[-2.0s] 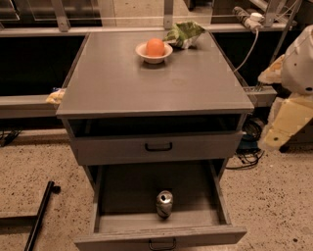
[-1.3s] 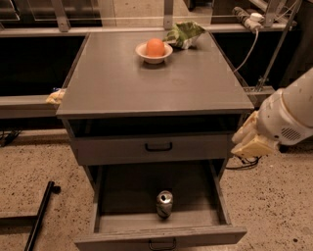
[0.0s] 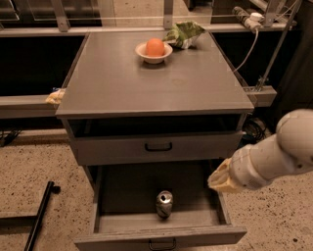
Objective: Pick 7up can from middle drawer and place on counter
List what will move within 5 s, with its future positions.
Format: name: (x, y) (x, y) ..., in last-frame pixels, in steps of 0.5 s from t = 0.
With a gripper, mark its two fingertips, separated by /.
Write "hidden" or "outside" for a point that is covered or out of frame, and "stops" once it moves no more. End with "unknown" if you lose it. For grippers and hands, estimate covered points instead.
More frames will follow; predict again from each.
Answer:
yellow-fingered robot gripper: (209, 186)/(208, 181) (193, 194)/(192, 190) (191, 197)/(190, 193) (190, 197)/(189, 193) (189, 198)/(188, 194) (185, 202)/(184, 188) (182, 218)/(182, 175) (179, 217)/(178, 172) (173, 217)/(173, 173) (167, 217)/(167, 175) (160, 214)/(160, 182)

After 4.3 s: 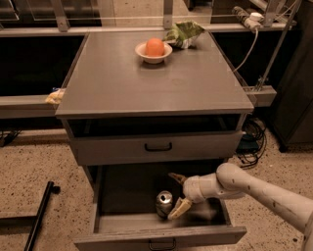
silver-green 7up can: (164, 204) (164, 204) (166, 204) (174, 203) (189, 201) (205, 178) (211, 156) (213, 131) (216, 91) (216, 75) (210, 76)
yellow-fingered robot gripper: (169, 218)/(169, 174) (163, 215)/(163, 179) (162, 212)/(162, 186) (169, 209)/(168, 189) (184, 207)/(183, 187) (199, 185)/(198, 164) (204, 163)/(203, 142) (206, 137)/(205, 114) (208, 97)/(209, 71) (208, 81)/(209, 54) (202, 82)/(203, 56)

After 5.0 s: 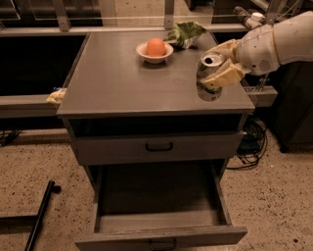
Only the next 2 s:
silver-green 7up can: (210, 76) (206, 78) (203, 79) (200, 79) (199, 79)
yellow-fingered robot gripper: (202, 82)/(203, 56) (198, 81)/(201, 58) (195, 81)/(198, 60) (192, 80)/(196, 61) (191, 80)/(195, 61)

